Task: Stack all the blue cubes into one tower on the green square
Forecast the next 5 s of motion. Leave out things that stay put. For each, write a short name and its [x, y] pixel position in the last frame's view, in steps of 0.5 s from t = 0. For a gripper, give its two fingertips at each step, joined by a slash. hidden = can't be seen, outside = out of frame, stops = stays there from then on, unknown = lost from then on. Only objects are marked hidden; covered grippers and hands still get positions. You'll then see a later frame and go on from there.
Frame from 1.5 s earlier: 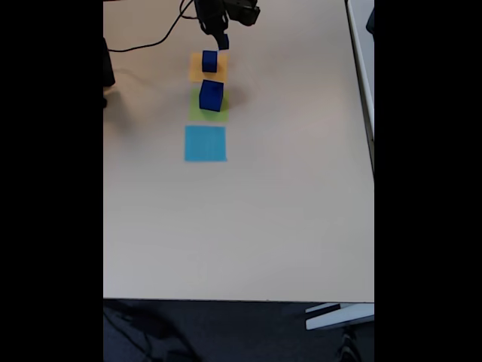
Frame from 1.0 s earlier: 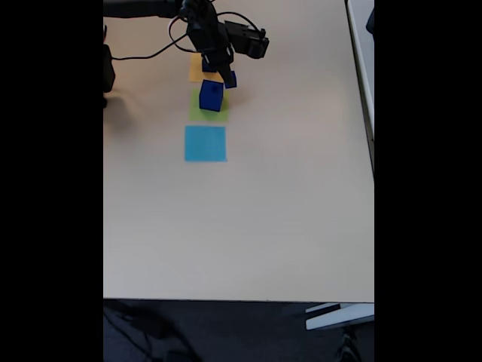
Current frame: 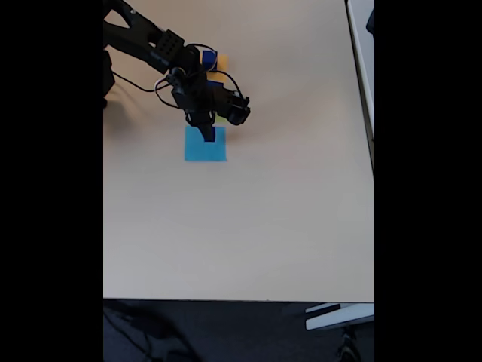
gripper: [211, 131]/[211, 137] [210, 134]/[209, 140] [209, 135]/[208, 146] [238, 109]/[236, 125] [250, 51]/[251, 68] [241, 43]/[244, 55] [233, 45]/[234, 62] [227, 56]/[227, 73] [219, 72]/[219, 88] [219, 75]/[219, 86] [218, 80]/[218, 90]

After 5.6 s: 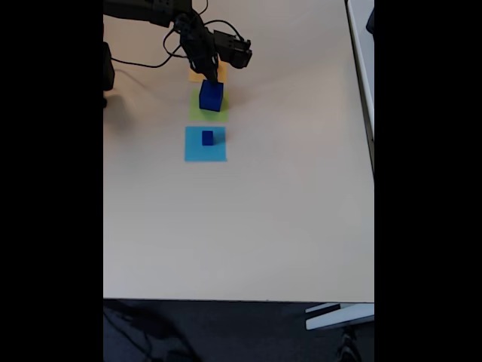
gripper: [218, 80]/[218, 83] [219, 80]/[219, 86] [223, 75]/[223, 84] [211, 78]/[207, 91] [218, 76]/[215, 89] [218, 78]/[213, 93] [214, 81]/[208, 96] [213, 81]/[211, 89] [213, 81]/[212, 86] [213, 84]/[212, 86] [219, 87]/[219, 88]

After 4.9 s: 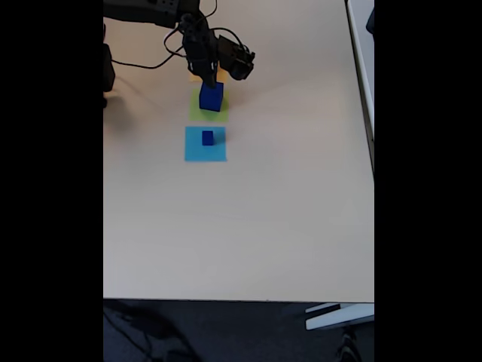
tiny blue cube: [213, 85] [217, 106] [214, 121] [211, 128] [209, 132] stops
gripper: [216, 85]/[215, 87] [220, 106]/[220, 108] [216, 119]/[216, 121] [211, 128]/[211, 130] [210, 132]/[210, 133] [210, 132]/[209, 134] [210, 132]/[210, 134] [210, 131]/[210, 133] [210, 132]/[209, 138] [218, 114]/[217, 123] [242, 47]/[242, 56]

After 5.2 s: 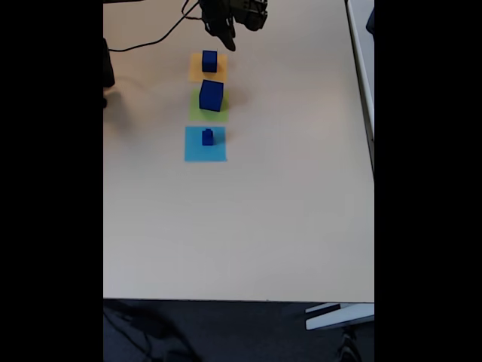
medium blue cube: [209, 61] [209, 61] [209, 61] [210, 61] [210, 61] [209, 61] [218, 62] [216, 76] [211, 80] stops
gripper: [237, 41]/[236, 50] [232, 38]/[230, 59] [224, 51]/[222, 72] [222, 50]/[222, 70] [214, 58]/[214, 74] [214, 60]/[214, 69] [226, 57]/[225, 67] [221, 76]/[219, 86] [214, 80]/[212, 90] [215, 81]/[213, 91] [218, 80]/[216, 90]

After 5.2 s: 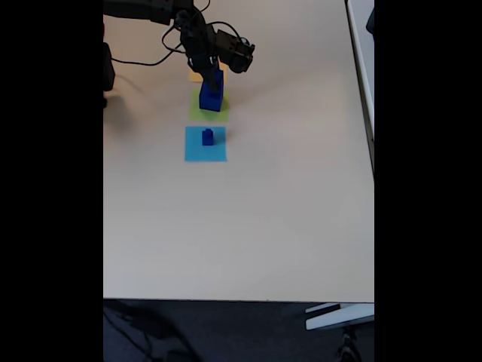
gripper: [220, 79]/[218, 89] [217, 80]/[216, 90] [218, 80]/[216, 92] [218, 81]/[215, 99] [229, 76]/[226, 98] [251, 79]/[248, 101] [230, 111]/[226, 130] [219, 121]/[216, 135] [213, 126]/[210, 137] stops

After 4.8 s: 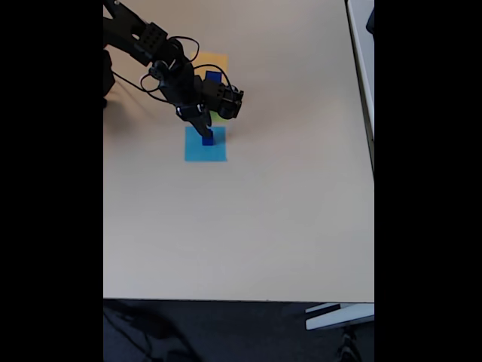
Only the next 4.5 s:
tiny blue cube: [209, 133] [209, 133] [208, 132] [208, 131] [211, 115] [220, 74] [220, 49] [212, 55] [209, 60] [209, 64]
gripper: [212, 128]/[210, 136] [211, 129]/[210, 137] [210, 129]/[209, 135] [209, 129]/[209, 131] [213, 121]/[213, 123] [225, 64]/[225, 66] [223, 45]/[222, 47] [213, 55]/[212, 57] [211, 59]/[211, 61] [212, 65]/[212, 66]

